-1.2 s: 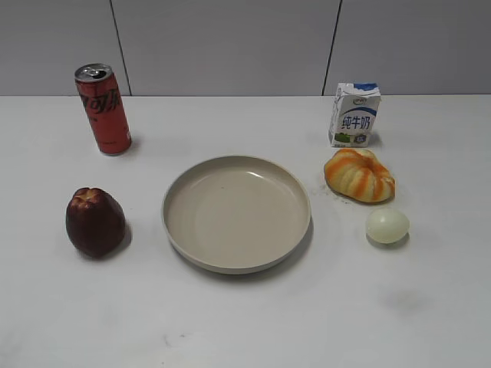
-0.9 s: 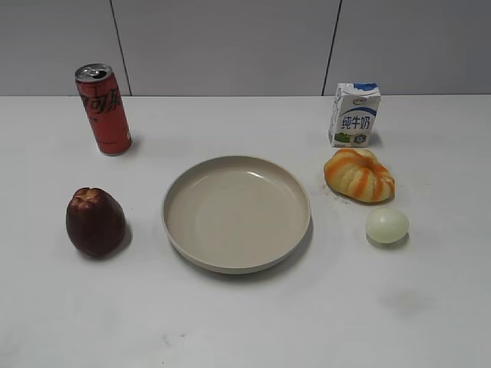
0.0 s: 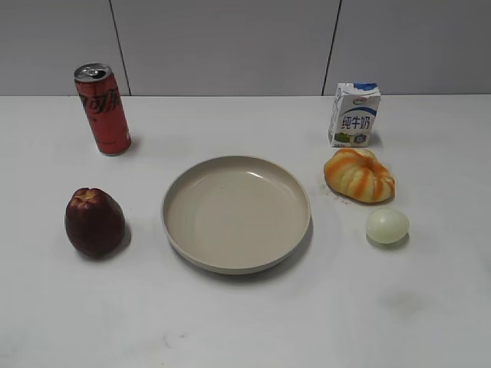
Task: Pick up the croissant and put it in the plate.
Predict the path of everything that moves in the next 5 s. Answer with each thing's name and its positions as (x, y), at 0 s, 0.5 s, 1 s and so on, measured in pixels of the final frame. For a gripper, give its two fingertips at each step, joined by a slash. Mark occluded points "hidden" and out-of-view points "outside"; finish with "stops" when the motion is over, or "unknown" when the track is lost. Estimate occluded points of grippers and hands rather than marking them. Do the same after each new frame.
orange-striped croissant: (359, 176) (359, 176) (359, 176) (359, 177) (339, 135) (309, 122) (284, 153) (258, 183) (247, 200) (248, 208) (249, 213)
robot's right gripper: outside (400, 107)/(438, 104) (335, 153)/(367, 147) (338, 189)/(359, 184) (340, 136)/(353, 133) (230, 148)/(242, 142) (208, 182)/(220, 174) (225, 199)/(237, 191) (221, 226)/(255, 202) (214, 199)/(250, 176) (368, 92)/(408, 87)

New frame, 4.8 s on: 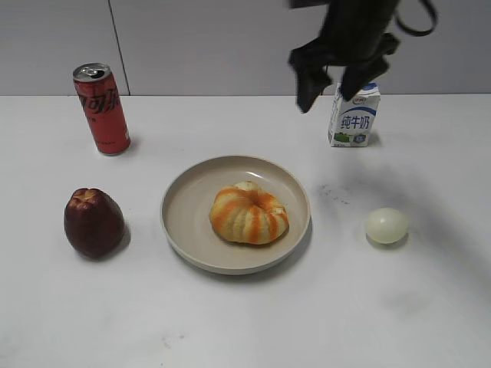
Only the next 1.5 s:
robot's right gripper: (300, 108)/(337, 99) outside outside outside

